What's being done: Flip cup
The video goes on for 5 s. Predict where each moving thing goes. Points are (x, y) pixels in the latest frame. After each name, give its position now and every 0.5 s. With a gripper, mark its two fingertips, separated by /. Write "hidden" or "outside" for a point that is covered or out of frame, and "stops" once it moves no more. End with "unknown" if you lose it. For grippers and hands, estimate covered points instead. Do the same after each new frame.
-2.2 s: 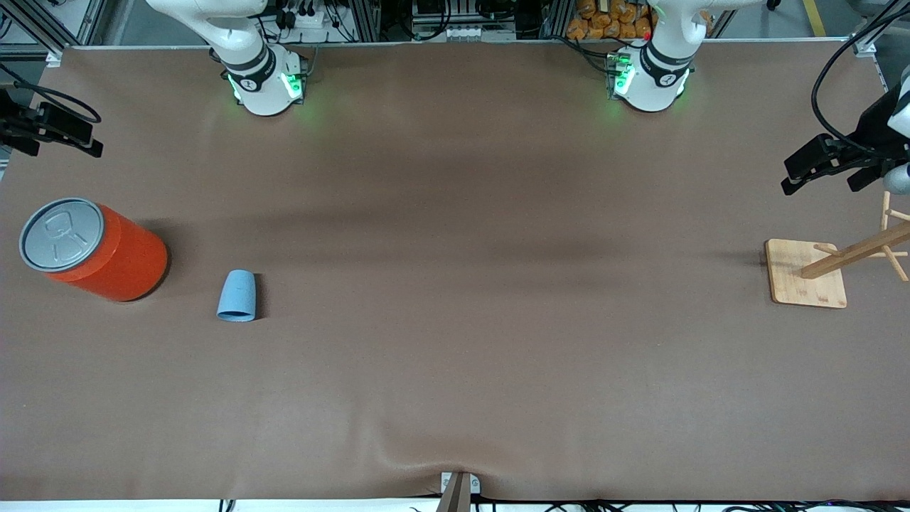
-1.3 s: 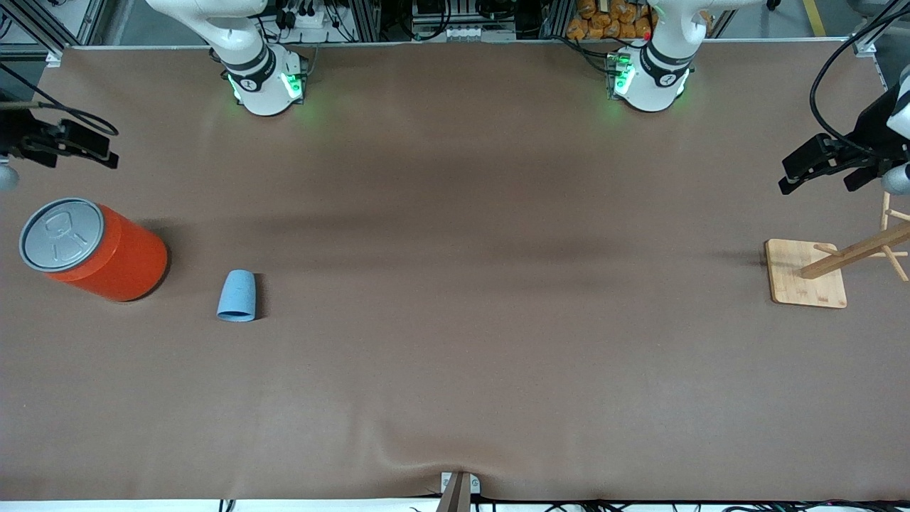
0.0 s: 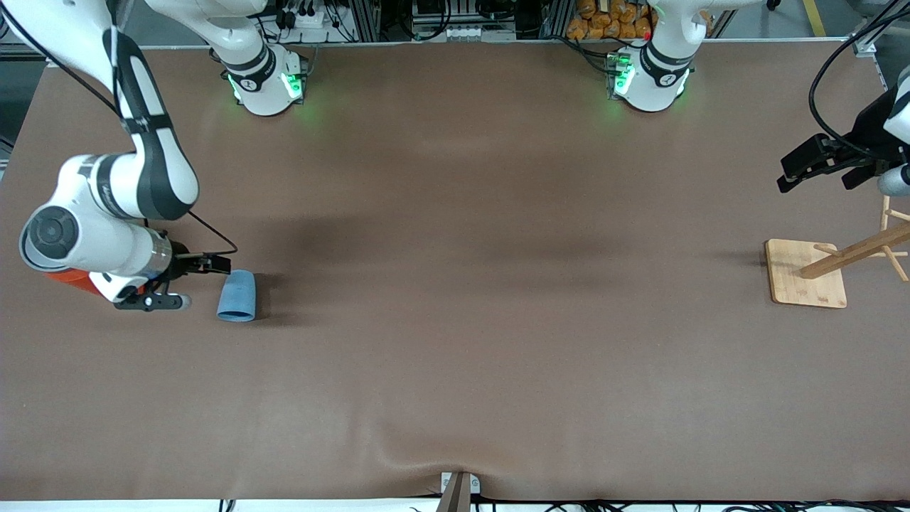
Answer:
light blue cup: (237, 296) (237, 296) (237, 296) (250, 293) (287, 284) (352, 274) (426, 264) (456, 260) (468, 261) (468, 270) (467, 275)
robot's left gripper: (782, 188)/(842, 184) (782, 188)/(842, 184) (781, 187)/(841, 183) (781, 187)/(840, 183) (781, 187)/(840, 183) (777, 187)/(835, 184) (775, 188)/(833, 185) (772, 189)/(830, 186) (769, 190)/(825, 187) (764, 189)/(820, 187) (728, 195)/(774, 197)
robot's right gripper: (186, 270)/(226, 270) (204, 297)/(242, 291) (218, 300)/(254, 295) (237, 298)/(266, 291) (270, 287)/(298, 267) (340, 289)/(360, 260) (423, 286)/(432, 257) (461, 276)/(463, 249) (470, 279)/(469, 252) (468, 284)/(467, 253) (451, 269)/(460, 236)

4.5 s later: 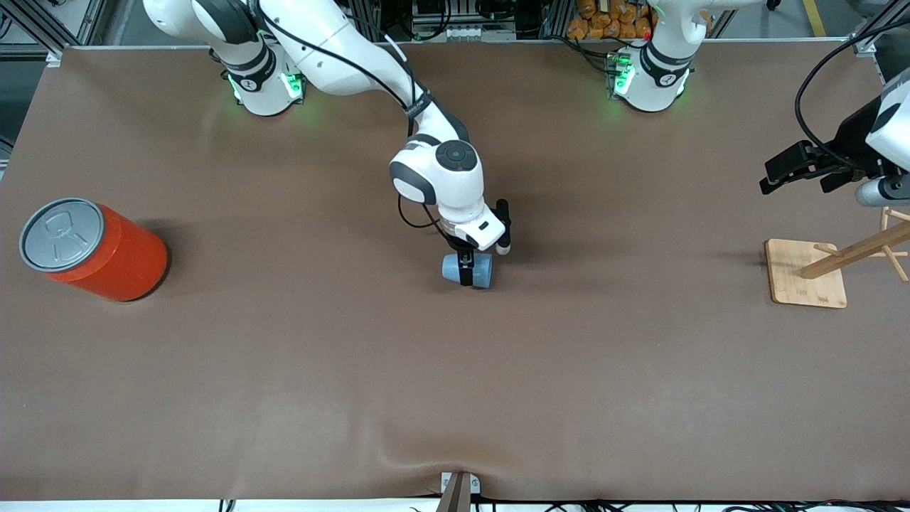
robot's left gripper: (764, 190)/(819, 187) (725, 198)/(770, 200) (666, 253)/(697, 262) (605, 276)/(624, 285) (554, 283)/(565, 291) (521, 263)/(534, 272) (494, 254)/(505, 261) (489, 256)/(500, 262) (471, 257)/(483, 262) (467, 258)/(471, 261) (471, 264)/(472, 264)
robot's right gripper: (467, 284)/(467, 253) (450, 268)/(459, 234) (412, 250)/(432, 214) (377, 233)/(410, 203) (293, 233)/(334, 209) (260, 226)/(303, 206) (171, 223)/(216, 213) (140, 223)/(184, 210) (117, 221)/(160, 206) (121, 217)/(166, 199) (105, 213)/(155, 196)

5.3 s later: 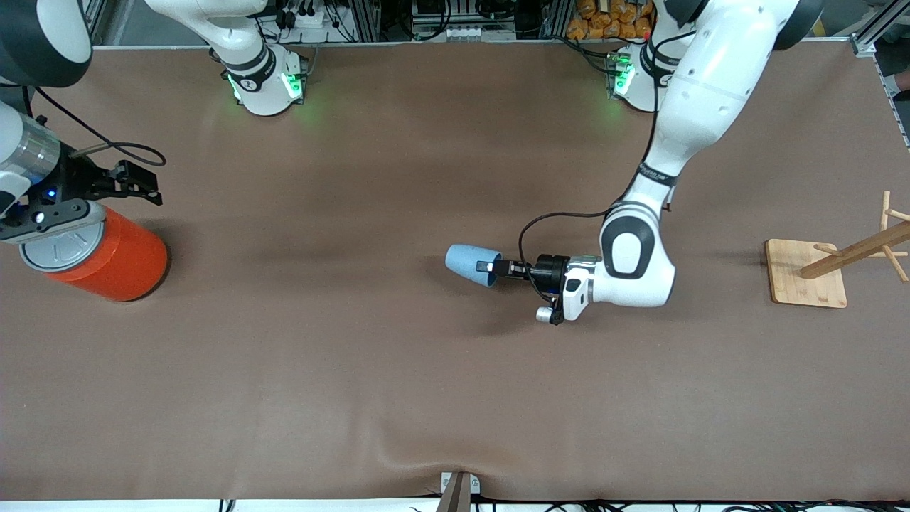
light blue cup: (472, 265) (540, 259) (632, 255) (652, 262) stops
robot's left gripper: (476, 265)/(477, 265) (536, 259)/(538, 259) (624, 251)/(627, 251) (648, 268)/(650, 268) (643, 263)/(645, 263) (634, 264)/(656, 264) (634, 265)/(674, 266) (654, 264)/(700, 266) (693, 270)/(742, 270) (721, 273)/(771, 270) (747, 227)/(800, 224)
robot's right gripper: (106, 216)/(157, 201) (80, 221)/(134, 217) (80, 222)/(133, 222) (77, 225)/(131, 224) (70, 211)/(125, 211) (48, 190)/(106, 191) stops

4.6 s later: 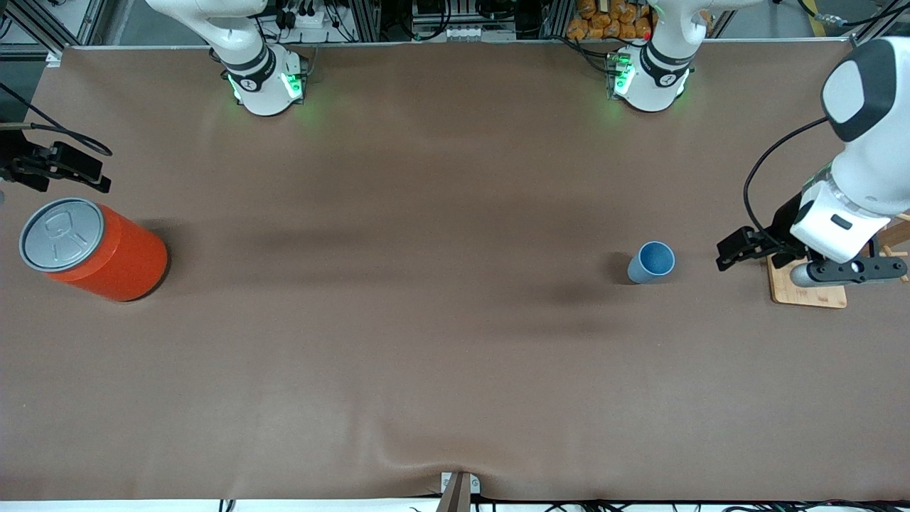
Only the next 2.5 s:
robot's left gripper: (721, 267)/(772, 264) (755, 217)/(809, 214) (806, 188)/(867, 184) (816, 193)/(879, 188) (807, 177)/(866, 169) (800, 177)/(860, 172)

